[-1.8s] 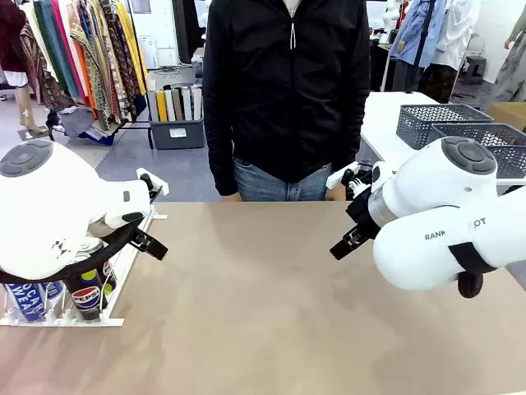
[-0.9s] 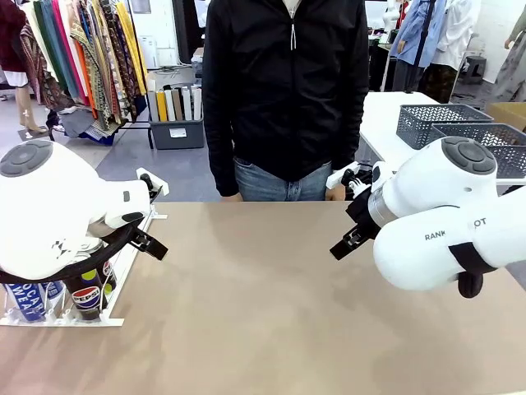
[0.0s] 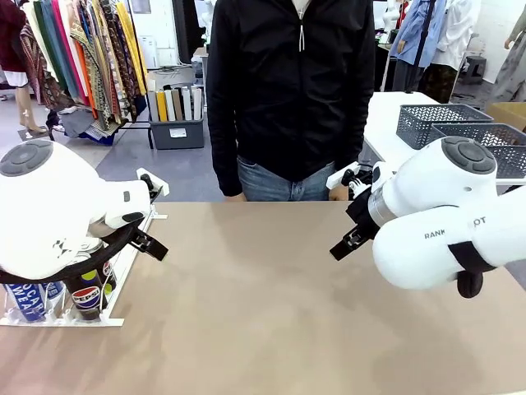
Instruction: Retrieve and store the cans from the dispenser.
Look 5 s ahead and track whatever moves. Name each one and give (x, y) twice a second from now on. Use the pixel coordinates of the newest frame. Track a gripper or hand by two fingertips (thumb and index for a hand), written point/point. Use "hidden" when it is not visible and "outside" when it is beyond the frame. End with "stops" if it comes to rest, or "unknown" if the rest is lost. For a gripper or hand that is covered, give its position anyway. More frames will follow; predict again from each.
gray perforated plastic basket: (481, 151) (481, 151) (481, 151) (469, 158) (457, 165) (443, 186) (427, 230) (423, 250) stops
hand on the left: (246, 207)/(240, 216) (270, 210)/(263, 219) (370, 189)/(367, 200) (382, 175)/(386, 188) (393, 161)/(405, 177) (391, 162)/(404, 180) (370, 184)/(372, 206) (364, 191)/(359, 218) (310, 190)/(306, 207) (250, 196)/(247, 205) (233, 204)/(229, 213)
hand on the right: (330, 199)/(336, 209) (342, 197)/(348, 207) (384, 170)/(390, 178) (393, 155)/(395, 163) (403, 140)/(400, 149) (412, 146)/(411, 151) (422, 181)/(429, 180) (430, 200)/(440, 196) (386, 197)/(393, 201) (339, 197)/(345, 206) (326, 200)/(332, 209)
robot's left gripper: (164, 258)/(137, 240) (199, 239)/(182, 237) (33, 128)/(60, 159) outside outside outside outside (66, 243)/(23, 240) (78, 240)/(34, 237) (88, 247)/(43, 245) (94, 262)/(49, 262)
robot's right gripper: (361, 238)/(335, 257) (352, 249)/(334, 244) (508, 132)/outside outside outside stops

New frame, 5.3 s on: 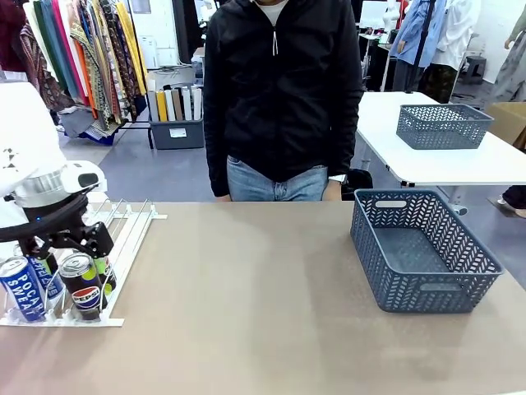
black Pepsi can: (83, 286) (83, 286) (82, 287) (75, 269) (64, 239) (38, 186) (53, 186) (148, 205) (258, 234) (257, 244) (256, 247)
black Pepsi can: (95, 265) (95, 265) (95, 265) (94, 268) (91, 274) (84, 288) stops
hand on the left: (232, 207)/(227, 216) (232, 207)/(228, 216) (234, 208)/(229, 217) (236, 208)/(231, 217) (237, 207)/(232, 216) (243, 206)/(238, 215) (260, 207)/(254, 216) (272, 208)/(266, 217) outside outside outside
hand on the right: (324, 201)/(330, 210) (328, 199)/(334, 208) (330, 197)/(337, 206) (332, 196)/(338, 205) (332, 196)/(339, 204) (335, 198)/(341, 207) (353, 199)/(359, 209) (364, 201)/(370, 210) (356, 202)/(362, 211) (345, 201)/(352, 211) (347, 203)/(354, 212)
robot's left gripper: (100, 270)/(56, 270) (102, 273)/(58, 273) (96, 278)/(67, 278) (96, 277)/(67, 277) (77, 227)/(43, 226) (51, 169)/(11, 168) (54, 173)/(15, 172) (194, 194)/(166, 190) (275, 228)/(253, 220) (269, 245)/(249, 235) (273, 242)/(246, 229)

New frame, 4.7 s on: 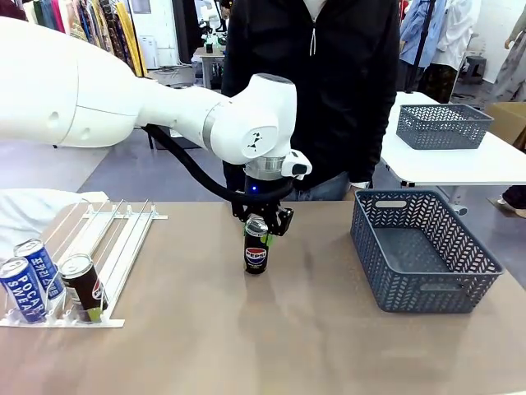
black Pepsi can: (256, 246) (256, 247) (256, 247) (256, 247) (256, 247) (272, 234) (289, 221) (354, 221) (418, 221) stops
hand on the left: outside outside (249, 208)/(243, 217) (265, 197)/(261, 206) (275, 194)/(251, 209) (287, 197)/(271, 213) (299, 200)/(292, 216) (360, 200)/(365, 216) (422, 200)/(438, 215) (370, 172)/(371, 185) (260, 194)/(254, 202)
hand on the right: (345, 202)/(352, 211) (348, 203)/(355, 213) (348, 203)/(355, 213) (349, 202)/(356, 212) (348, 201)/(354, 210) (348, 200)/(354, 209) (348, 198)/(353, 207) (349, 197)/(355, 206) (350, 196)/(356, 205) (347, 197)/(353, 206) (327, 201)/(334, 210)
robot's left gripper: (269, 245)/(248, 234) (276, 239)/(245, 225) (269, 181)/(231, 174) (134, 97)/(105, 125) outside outside outside outside (49, 184)/(12, 217) (85, 217)/(36, 230) (85, 218)/(38, 231)

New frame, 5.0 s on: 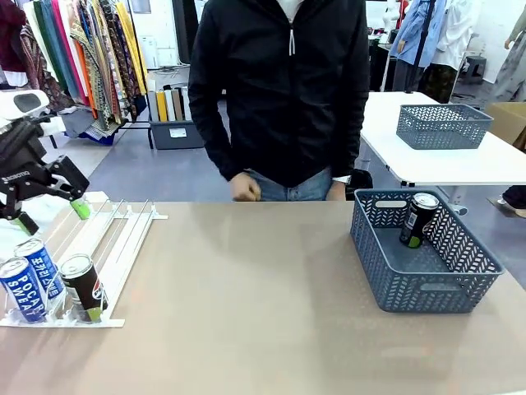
black Pepsi can: (84, 288) (84, 288) (84, 288) (84, 288) (83, 288) (80, 279) (61, 241) (66, 212) (121, 219) (199, 231) (252, 243)
hand on the right: (327, 201)/(334, 210) (327, 202)/(333, 211) (328, 201)/(335, 210) (329, 201)/(335, 210) (340, 202)/(346, 212) (350, 203)/(357, 212) stops
robot's left gripper: (85, 218)/(38, 231) (94, 245)/(48, 254) (102, 269)/(55, 276) (104, 273)/(59, 279) (99, 277)/(68, 281) (97, 276)/(67, 280) (79, 216)/(44, 220) (62, 196)/(25, 202) (80, 203)/(44, 207) (233, 226)/(207, 222) (271, 244)/(248, 237)

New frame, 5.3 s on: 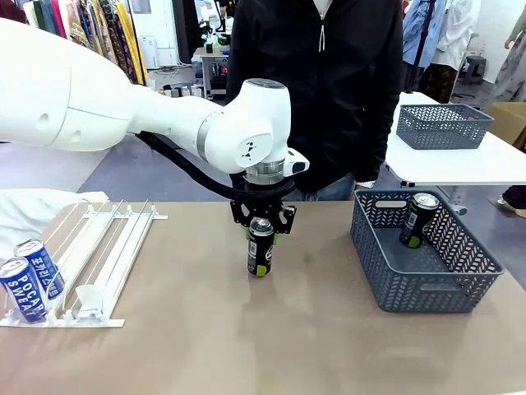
black Pepsi can: (261, 248) (260, 249) (260, 249) (261, 248) (264, 247) (355, 209) (385, 214) (385, 219) stops
hand on the left: outside outside outside (292, 197)/(287, 207) (280, 230)/(264, 242) (367, 191)/(368, 207) (398, 195)/(399, 209) (322, 197)/(317, 207) (243, 204)/(237, 212) outside outside
hand on the right: (353, 202)/(359, 211) (352, 202)/(358, 211) (352, 202)/(358, 211) (352, 201)/(359, 210) (353, 198)/(360, 207) (352, 198)/(359, 207) (350, 197)/(356, 206) (339, 199)/(346, 208) (328, 200)/(335, 210) (329, 200)/(336, 209) (336, 198)/(344, 207)
robot's left gripper: (275, 243)/(251, 237) (279, 241)/(246, 233) (277, 204)/(240, 197) (212, 136)/(176, 148) (33, 149)/(28, 190) (5, 165)/(11, 206) outside/(5, 202) (0, 160)/(5, 203) (5, 205)/outside outside (1, 247)/outside

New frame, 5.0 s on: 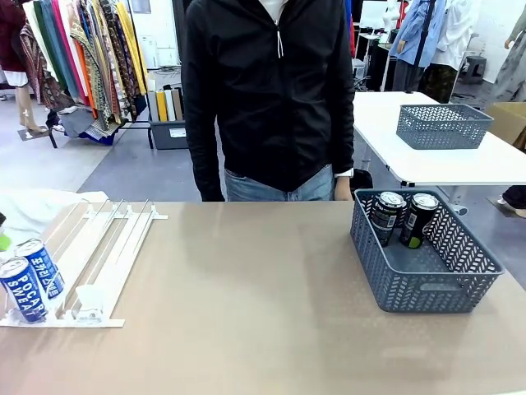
gray perforated plastic basket: (424, 252) (424, 252) (424, 252) (442, 235) (461, 190) (470, 155) (477, 152) (481, 151) stops
black Pepsi can: (418, 221) (418, 221) (418, 221) (426, 207) (437, 173) (445, 146) (454, 144) (459, 143) stops
black Pepsi can: (385, 219) (385, 219) (385, 219) (398, 206) (423, 176) (443, 153) (454, 152) (461, 151) stops
blue Pocari Sweat can: (24, 290) (24, 290) (24, 290) (24, 290) (25, 290) (21, 286) (8, 274) (1, 256) (0, 236) (24, 226) (48, 215)
blue Pocari Sweat can: (40, 269) (40, 269) (40, 269) (40, 269) (42, 269) (40, 273) (32, 282) (27, 288) stops
hand on the left: outside outside (357, 194)/(351, 221) (389, 199)/(395, 221) (435, 173)/(445, 186) (451, 155)/(458, 165) (418, 164)/(417, 175) (345, 181)/(340, 192) (232, 206)/(227, 215) outside outside
hand on the right: (336, 198)/(344, 207) (384, 177)/(394, 179) (452, 194)/(464, 216) (435, 184)/(451, 192) (427, 151)/(442, 153) (413, 134)/(426, 133) (399, 146)/(411, 148) (375, 169)/(384, 175) (338, 201)/(344, 210) (328, 200)/(335, 209) (329, 199)/(335, 208)
robot's left gripper: (1, 247)/outside (22, 254)/outside (35, 273)/outside (43, 281)/outside (42, 283)/(7, 283) (38, 283)/(11, 283) (28, 272)/(1, 271) outside outside outside (165, 219)/(142, 218)

